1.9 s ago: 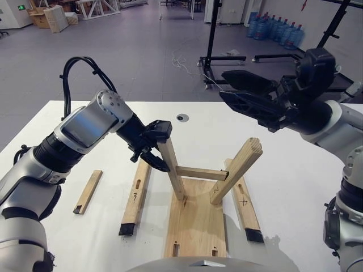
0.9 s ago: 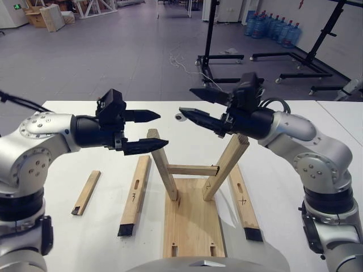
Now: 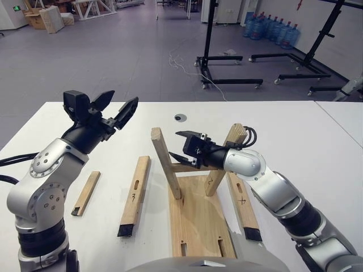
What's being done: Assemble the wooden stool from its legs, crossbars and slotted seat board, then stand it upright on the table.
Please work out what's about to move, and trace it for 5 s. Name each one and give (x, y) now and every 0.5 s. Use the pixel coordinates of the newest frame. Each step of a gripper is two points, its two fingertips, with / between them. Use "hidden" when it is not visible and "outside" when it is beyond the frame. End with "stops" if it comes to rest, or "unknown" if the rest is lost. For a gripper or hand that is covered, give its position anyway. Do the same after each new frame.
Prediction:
partly assembled wooden stool: (200, 193) (200, 193) (201, 192) (201, 192) (200, 192) (197, 190) (193, 188) (188, 187) (187, 186) (190, 189) (192, 189)
left gripper: (115, 91)/(138, 97) (113, 95)/(136, 103) (113, 113)/(132, 121) (129, 130)/(142, 141) (141, 128)/(151, 142) (147, 125)/(156, 140) (133, 99)/(145, 115) (108, 59)/(125, 75) (147, 66)/(161, 78) (174, 90)/(186, 103) (109, 147)/(126, 152)
right gripper: (175, 133)/(168, 152) (197, 96)/(187, 111) (233, 72)/(222, 77) (240, 121)/(235, 121) (244, 129)/(239, 131) (241, 134)/(236, 139) (237, 114)/(233, 119) (236, 77)/(231, 82) (215, 64)/(210, 69) (196, 88)/(194, 96) (221, 83)/(216, 86)

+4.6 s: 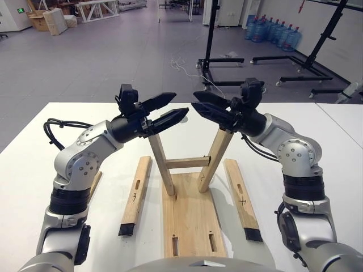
partly assembled wooden stool: (191, 189) (192, 189) (190, 190) (191, 189) (191, 188) (190, 187) (183, 170) (179, 163) stops
short wooden crossbar: (87, 193) (87, 193) (87, 193) (100, 189) (132, 187) (166, 187) (165, 162) (165, 137) (173, 134) (176, 133) (210, 145)
left gripper: (176, 94)/(189, 108) (93, 161)/(111, 163) (77, 189)/(94, 190) (95, 191)/(105, 191) (127, 187)/(133, 191) (162, 184)/(166, 193) (162, 159)/(166, 167) (160, 136)/(167, 143) (167, 133)/(175, 140) (169, 132)/(177, 140) (144, 137)/(157, 143)
right gripper: (193, 94)/(191, 103) (228, 80)/(222, 82) (231, 78)/(225, 79) (242, 76)/(235, 75) (220, 121)/(217, 127) (188, 178)/(191, 193) (188, 154)/(186, 167) (185, 144)/(181, 148) (182, 126)/(176, 126) (181, 120)/(175, 120) (213, 132)/(207, 132)

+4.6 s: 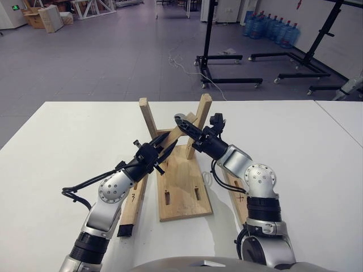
short wooden crossbar: (176, 133) (218, 148) (246, 161) (251, 170) (252, 170) (251, 172) (249, 171) (247, 171) (244, 163) (243, 141) (246, 146)
wooden leg marked 4: (240, 196) (240, 196) (240, 196) (240, 196) (240, 196) (240, 196) (240, 195) (239, 194) (238, 184) (238, 159) (240, 163)
left gripper: (170, 132)/(178, 139) (137, 138)/(152, 144) (119, 136)/(137, 141) (122, 125)/(139, 133) (126, 128)/(143, 135) (125, 129)/(142, 136) (125, 128)/(142, 136) (125, 128)/(142, 136) (129, 128)/(145, 136) (139, 126)/(155, 133) (127, 123)/(143, 129)
right gripper: (181, 120)/(175, 119) (221, 135)/(215, 135) (248, 149)/(242, 149) (254, 158)/(249, 158) (255, 158)/(250, 158) (253, 160)/(248, 160) (251, 159)/(246, 159) (249, 159)/(244, 159) (246, 152)/(240, 152) (246, 132)/(239, 132) (251, 136)/(243, 136)

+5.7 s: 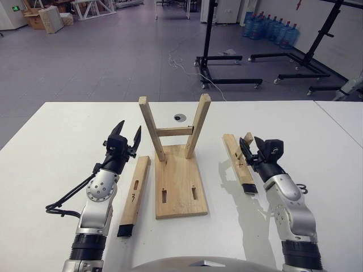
short wooden crossbar: (244, 146) (244, 146) (244, 150) (245, 157) (246, 159) (246, 159) (246, 159) (242, 159) (251, 129) (286, 107) (268, 119)
wooden leg marked 4: (240, 164) (240, 164) (247, 161) (259, 157) (264, 155) (264, 155) (263, 154) (261, 154) (258, 130) (230, 104) (197, 106)
left gripper: (124, 120)/(141, 125) (121, 121)/(137, 126) (121, 122)/(138, 127) (124, 123)/(140, 129) (125, 125)/(141, 130) (125, 126)/(142, 131) (125, 127)/(142, 133) (125, 128)/(142, 133) (135, 124)/(150, 130) (137, 115)/(147, 117) (137, 105)/(146, 101)
right gripper: (254, 137)/(240, 138) (259, 103)/(243, 108) (263, 94)/(247, 99) (267, 102)/(252, 105) (271, 115)/(257, 117) (275, 132)/(262, 134) (280, 148)/(268, 152) (277, 159)/(266, 163) (271, 145)/(261, 146) (245, 143)/(249, 143) (221, 151)/(226, 152)

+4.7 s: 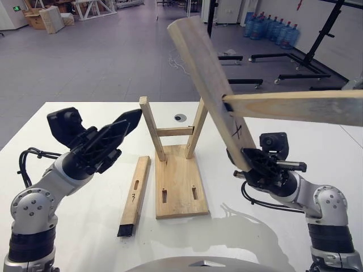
partly assembled wooden stool: (178, 162) (178, 162) (178, 162) (178, 162) (178, 162) (178, 162) (178, 162) (178, 162) (178, 162) (172, 151) (167, 141)
short wooden crossbar: (303, 107) (245, 128) (213, 138) (204, 148) (195, 140) (185, 140) (170, 150) (164, 173) (155, 148) (161, 129) (167, 111)
wooden leg marked 4: (213, 97) (187, 112) (177, 121) (178, 127) (167, 118) (149, 124) (134, 143) (129, 164) (117, 148) (125, 127) (133, 106)
left gripper: (134, 112)/(142, 109) (138, 100)/(148, 96) (146, 95)/(157, 90) (152, 98)/(163, 93) (145, 92)/(155, 89) (129, 102)/(140, 98) (112, 125)/(125, 120) (112, 144)/(124, 141) (89, 130)/(102, 125) (97, 109)/(110, 104) (106, 87)/(118, 82)
right gripper: (229, 148)/(241, 150) (216, 153)/(216, 153) (209, 154)/(202, 156) (206, 156)/(199, 161) (217, 164)/(215, 172) (242, 159)/(241, 165) (258, 155)/(251, 157) (258, 170)/(250, 171) (241, 173)/(232, 181) (220, 173)/(210, 183) (198, 172)/(188, 184)

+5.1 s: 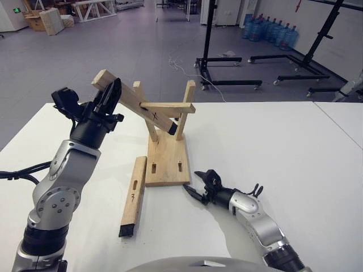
partly assembled wooden stool: (166, 139) (166, 137) (166, 135) (166, 134) (166, 134) (165, 134) (163, 135) (158, 135) (157, 135) (158, 135) (160, 135)
short wooden crossbar: (168, 107) (164, 119) (160, 132) (158, 139) (160, 139) (161, 139) (158, 141) (157, 145) (157, 147) stops
wooden leg marked 4: (134, 102) (131, 118) (128, 133) (127, 144) (131, 144) (132, 143) (129, 143) stops
left gripper: (107, 83)/(119, 78) (105, 99)/(117, 95) (103, 115)/(114, 111) (103, 127)/(114, 123) (108, 129)/(119, 125) (110, 127)/(121, 122) (108, 126)/(120, 123) (111, 126)/(124, 123) (109, 137)/(123, 135) (103, 156)/(120, 155) (96, 175)/(117, 174)
right gripper: (194, 172)/(183, 185) (197, 171)/(187, 184) (201, 170)/(190, 183) (202, 170)/(193, 183) (202, 169)/(193, 184) (192, 168)/(184, 185) (181, 167)/(174, 185) (184, 164)/(176, 182) (188, 163)/(180, 180) (193, 164)/(183, 180) (197, 165)/(187, 180)

